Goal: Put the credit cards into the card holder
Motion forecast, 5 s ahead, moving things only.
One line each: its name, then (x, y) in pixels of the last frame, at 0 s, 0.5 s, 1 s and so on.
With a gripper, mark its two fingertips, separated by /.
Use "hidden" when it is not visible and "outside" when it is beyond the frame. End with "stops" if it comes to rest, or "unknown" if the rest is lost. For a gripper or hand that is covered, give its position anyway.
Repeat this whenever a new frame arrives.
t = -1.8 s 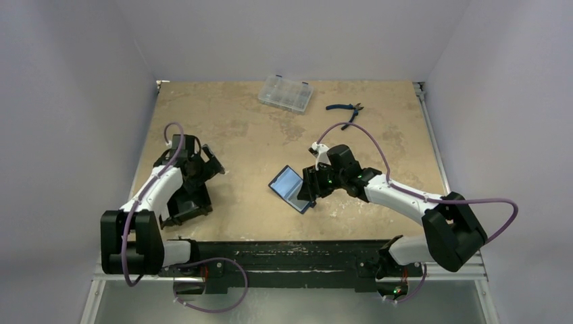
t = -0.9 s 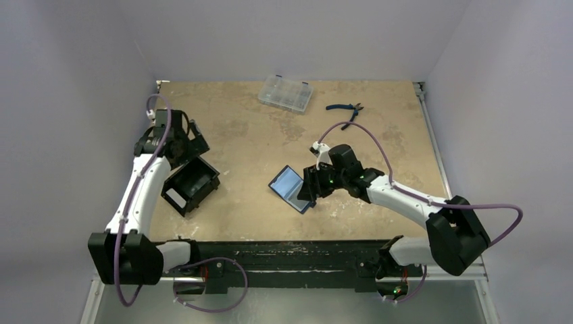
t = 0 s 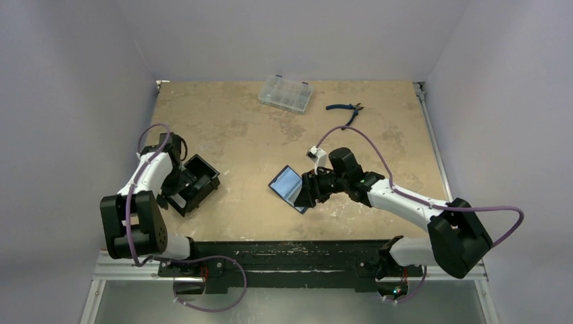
black plastic bin: (191, 185) (190, 186) (189, 187) (188, 188) (186, 191) (184, 193) (182, 195) stops
black credit card: hidden hidden hidden hidden hidden hidden hidden hidden (159, 180) (200, 159) (249, 161)
robot's left gripper: (165, 208)/(186, 192) (166, 211)/(183, 198) (164, 207)/(178, 196) (161, 209)/(179, 197) (164, 207)/(175, 199) (168, 204)/(171, 202) (169, 200)/(170, 199) (163, 198)/(164, 197) (153, 174)/(154, 173) (182, 151)/(183, 150) (245, 153)/(246, 153)
robot's right gripper: (295, 203)/(303, 198) (295, 203)/(303, 197) (295, 202)/(304, 196) (295, 202)/(304, 196) (295, 201)/(304, 196) (295, 201)/(304, 196) (295, 201)/(304, 196) (296, 201)/(304, 196) (296, 203)/(304, 198) (297, 204)/(306, 199) (289, 184)/(294, 180)

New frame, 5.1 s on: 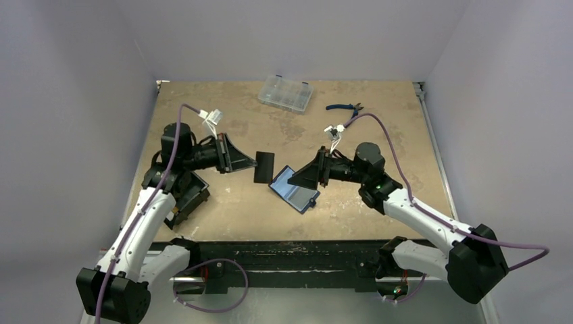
black credit card: (264, 167) (289, 178) (303, 176) (281, 157) (280, 183) (290, 185) stops
robot's left gripper: (256, 162)/(256, 162) (284, 174)/(284, 174) (295, 182)/(296, 183) (279, 166)/(279, 166) (277, 190)/(277, 190) (287, 192)/(288, 192) stops
robot's right gripper: (288, 179)/(292, 175) (292, 180)/(292, 179) (302, 174)/(302, 174) (300, 178)/(307, 181) (305, 203)/(305, 203) stops

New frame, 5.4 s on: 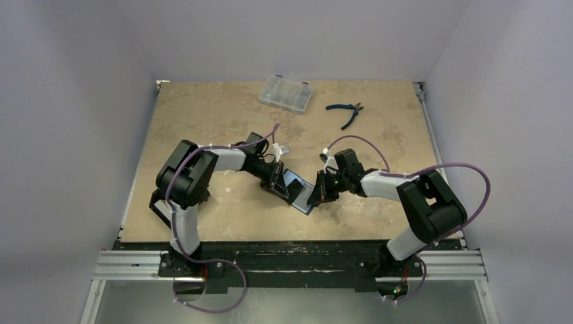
blue card holder: (296, 191) (296, 191) (296, 191) (296, 191) (296, 191) (297, 190) (298, 190) (304, 194) (309, 197) stops
black credit card: (292, 191) (294, 188) (296, 187) (297, 187) (300, 191) (302, 192) (305, 193) (311, 198) (317, 203) stops
robot's left gripper: (289, 197)/(289, 197) (292, 195)/(293, 194) (293, 193)/(294, 193) (295, 194)/(295, 194) (293, 193)/(303, 195) (291, 188)/(305, 196) (294, 184)/(307, 191) (296, 188)/(309, 196) (300, 190)/(312, 198) (306, 193)/(318, 199) (314, 200)/(325, 206)
robot's right gripper: (309, 201)/(309, 201) (309, 201)/(309, 201) (309, 201)/(309, 201) (309, 201)/(309, 201) (309, 201)/(309, 201) (310, 201)/(310, 201) (311, 199)/(311, 199) (319, 194)/(321, 194) (325, 196)/(330, 196) (330, 203)/(341, 207) (326, 200)/(333, 204)

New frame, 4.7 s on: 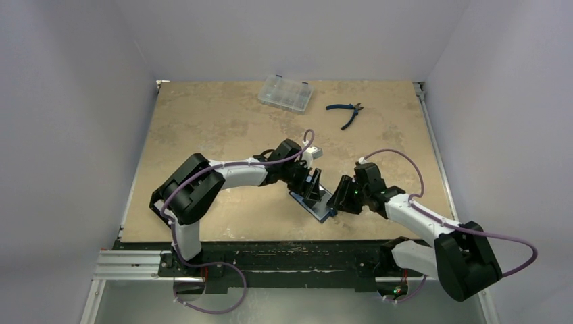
black plastic bin: (180, 197) (180, 197) (180, 197) (180, 197) (181, 195) (185, 191) (189, 184) (194, 172) stops
orange credit card: hidden hidden hidden (167, 207) (169, 205) (174, 199) (180, 191) (187, 181) stops
robot's left gripper: (309, 194)/(321, 200) (314, 200)/(326, 206) (294, 178)/(308, 183) (197, 174)/(223, 160) (191, 186)/(213, 171) (197, 179)/(216, 167) (206, 162)/(225, 154) (198, 151)/(222, 142) (161, 185)/(180, 165) (172, 197)/(188, 177) (178, 202)/(192, 183)
robot's right gripper: (328, 203)/(338, 207) (326, 198)/(334, 203) (323, 181)/(341, 184) (316, 187)/(334, 185) (313, 186)/(329, 183) (313, 186)/(329, 183) (313, 188)/(329, 185) (312, 188)/(328, 186) (308, 196)/(318, 194) (307, 200)/(314, 198) (307, 201)/(315, 198)

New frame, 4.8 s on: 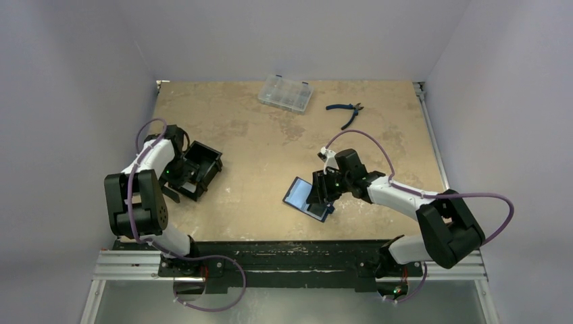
black plastic bin: (194, 170) (192, 174) (192, 175) (192, 178) (190, 179) (187, 180) stops
orange credit card: (186, 179) hidden hidden hidden hidden (174, 175) (201, 143) (271, 139) (311, 161) (308, 167) (311, 178)
robot's left gripper: (177, 202)/(192, 182) (177, 202)/(190, 186) (176, 200)/(186, 187) (179, 194)/(182, 190) (178, 190)/(180, 188) (173, 183)/(174, 182) (179, 144)/(180, 143) (289, 140)/(290, 140) (307, 161)/(307, 161) (306, 164)/(308, 162) (272, 159)/(282, 152)
robot's right gripper: (307, 201)/(315, 198) (307, 200)/(314, 198) (307, 200)/(314, 198) (308, 200)/(314, 198) (308, 200)/(313, 198) (308, 200)/(313, 198) (308, 198)/(313, 196) (302, 174)/(310, 172) (318, 165)/(318, 164) (311, 167)/(311, 167) (312, 183)/(312, 183)

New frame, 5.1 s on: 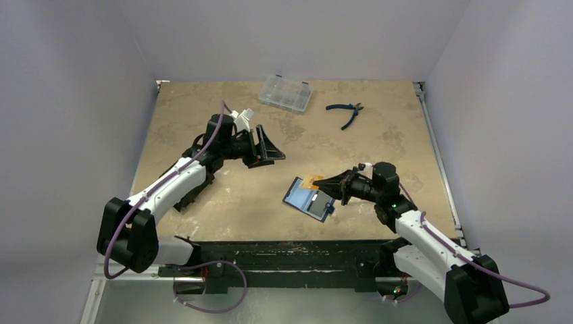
black credit card: (319, 204) (319, 204) (319, 204) (319, 204) (319, 204) (319, 204) (320, 203) (323, 202) (327, 201) (331, 202) (331, 202)
orange credit card: (312, 182) (315, 190) (317, 201) (315, 205) (313, 202) (312, 198) (312, 198) (316, 197) (318, 198) (322, 200) (323, 200)
robot's left gripper: (274, 162)/(284, 156) (300, 182)/(303, 181) (304, 188)/(306, 188) (302, 191)/(304, 191) (301, 192)/(303, 192) (301, 193)/(303, 192) (300, 192)/(303, 191) (290, 189)/(295, 188) (289, 193)/(293, 192) (296, 198)/(299, 197) (299, 198)/(299, 197)
robot's right gripper: (314, 183)/(314, 183) (317, 192)/(317, 192) (318, 203)/(318, 203) (317, 207)/(317, 207) (315, 202)/(315, 202) (314, 198)/(314, 198) (312, 196)/(313, 198) (307, 188)/(316, 192) (310, 191)/(322, 193) (313, 193)/(325, 195) (313, 192)/(327, 194)

